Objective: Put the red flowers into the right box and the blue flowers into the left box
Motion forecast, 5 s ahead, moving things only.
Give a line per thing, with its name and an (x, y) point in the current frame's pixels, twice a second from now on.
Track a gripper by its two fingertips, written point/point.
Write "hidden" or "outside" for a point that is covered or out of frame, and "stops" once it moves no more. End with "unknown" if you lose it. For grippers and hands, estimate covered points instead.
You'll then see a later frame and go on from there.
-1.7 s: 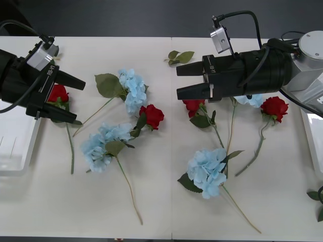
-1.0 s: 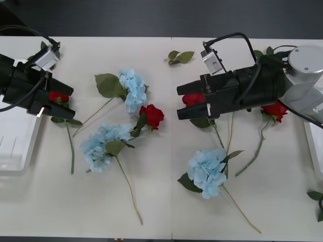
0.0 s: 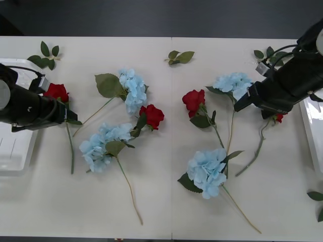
red rose with leaves: (64, 116) (64, 116) (64, 116) (64, 116) (64, 116) (64, 115) (65, 99) (78, 67) (108, 50) (144, 45) (179, 43)
red rose with bare stem: (265, 127) (265, 127) (265, 127) (265, 127) (265, 127) (265, 127) (266, 128) (269, 119) (274, 105) hidden hidden
robot's left gripper: (75, 118)/(50, 124) (78, 122)/(51, 130) (75, 120)/(47, 128) (73, 124)/(46, 132) (73, 130)/(56, 134) (69, 133)/(69, 133) (69, 118)/(69, 118) (75, 85)/(75, 85) (116, 78)/(116, 78) (148, 82)/(148, 82) (180, 81)/(180, 81)
robot's right gripper: (237, 109)/(262, 116) (253, 117)/(277, 128) (255, 125)/(279, 135) (257, 126)/(281, 135) (251, 130)/(275, 138) (256, 131)/(271, 135) (263, 134)/(264, 135) (262, 129)/(262, 129) (302, 102)/(302, 102) outside outside

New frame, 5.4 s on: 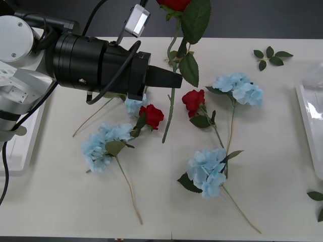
red rose with leaves: (181, 43) (181, 43) (181, 43) (181, 43) (181, 43) (181, 43) (181, 43) (180, 44) (187, 47) (227, 54) (268, 62)
robot's left gripper: (180, 81)/(180, 81) (180, 81)/(180, 81) (180, 81)/(180, 81) (180, 81)/(180, 81) (180, 81)/(180, 81) (180, 81)/(180, 81) (180, 81)/(180, 81) (180, 81)/(180, 81) (181, 85)/(179, 78) (182, 88)/(179, 75) (181, 99)/(175, 86)
robot's right gripper: outside outside (305, 120)/outside (266, 121)/(270, 116) (225, 134)/(219, 124) (179, 133)/(179, 122) (153, 119)/(157, 107) (149, 116)/(150, 114) (150, 115)/(150, 115) (163, 116)/(163, 116) (241, 122)/(241, 122)

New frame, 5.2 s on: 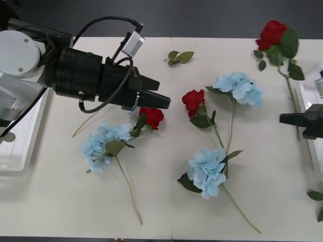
blue hydrangea: (118, 95) (118, 95) (118, 95) (118, 95) (118, 95) (118, 95) (122, 95) (105, 88) (56, 69) (8, 49) (2, 79)
robot's left gripper: (168, 102)/(159, 87) (130, 102)/(117, 82) (104, 102)/(91, 80) (98, 112)/(85, 93) (109, 116)/(95, 99) (119, 119)/(105, 104) (112, 113)/(109, 109) (114, 97)/(114, 97) (74, 72)/(74, 72) outside outside
robot's right gripper: (281, 118)/(281, 118) outside outside outside outside outside (292, 121)/(313, 120) (260, 120)/(283, 120) (230, 115)/(254, 116) (222, 113)/(244, 115) (225, 113)/(247, 116)

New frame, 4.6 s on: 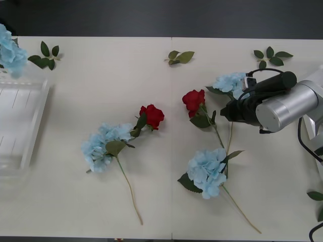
blue hydrangea: (3, 53) (2, 82) (4, 94) (6, 99) stops
blue hydrangea: (235, 103) (235, 103) (235, 103) (237, 101) (250, 81) (248, 63) (222, 48) (200, 35) (188, 32) (176, 29) (174, 27)
robot's left gripper: outside outside outside (1, 118)/outside (1, 103)/outside (25, 99)/(11, 90) (62, 112)/(65, 101) (104, 113)/(110, 100) (142, 107)/(146, 92) (163, 114)/(165, 104) (164, 108)/(164, 108)
robot's right gripper: (223, 113)/(245, 115) (224, 113)/(246, 117) (226, 111)/(237, 113) (236, 109)/(236, 109) (244, 102)/(244, 102) (247, 74)/(247, 74) (230, 55)/(230, 55) (177, 46)/(177, 46) (160, 43)/(160, 43) (151, 40)/(151, 40) (151, 39)/(151, 39)

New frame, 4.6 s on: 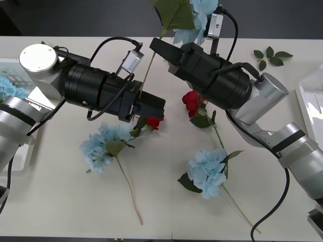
blue hydrangea: (174, 28) (174, 27) (174, 26) (143, 20) (48, 15) (6, 32) (1, 58) (2, 83) hidden hidden (12, 123)
robot's left gripper: (163, 113)/(164, 105) (164, 108)/(164, 108) (164, 106)/(164, 106) (136, 99)/(136, 99) (51, 88)/(51, 88) outside outside outside outside outside (9, 121)/outside
robot's right gripper: (151, 39)/(151, 39) (151, 39)/(151, 39) (155, 48)/(155, 47) (163, 53)/(165, 50) (187, 114)/(191, 93) (203, 157)/(211, 130) (241, 184)/(253, 158) (251, 194)/(267, 168) (235, 200)/(250, 173) (221, 199)/(236, 175) (219, 195)/(230, 176)

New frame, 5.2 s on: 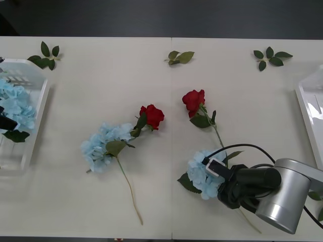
blue hydrangea: (213, 181) (210, 179) (208, 176) (200, 143) (183, 97) (168, 70) (161, 62) (161, 52) (162, 49) (164, 46) (161, 44)
robot's left gripper: (13, 126)/(2, 112) (54, 138)/(37, 127) (92, 157)/(62, 157) (115, 175)/(82, 179) (134, 171)/(104, 177) (124, 159)/(95, 158) (115, 156)/(92, 144) (112, 150)/(104, 133) (136, 130)/(129, 112) (155, 131)/(147, 114) (158, 119)/(157, 118)
robot's right gripper: (219, 191)/(227, 178) (224, 185)/(224, 184) (217, 185)/(217, 185) (206, 155)/(206, 155) (183, 104)/(183, 103) (165, 86)/(165, 86) (156, 81)/(156, 80) (156, 69)/(156, 69) (156, 67)/(156, 67) (156, 64)/(156, 64) (155, 63)/(155, 63)

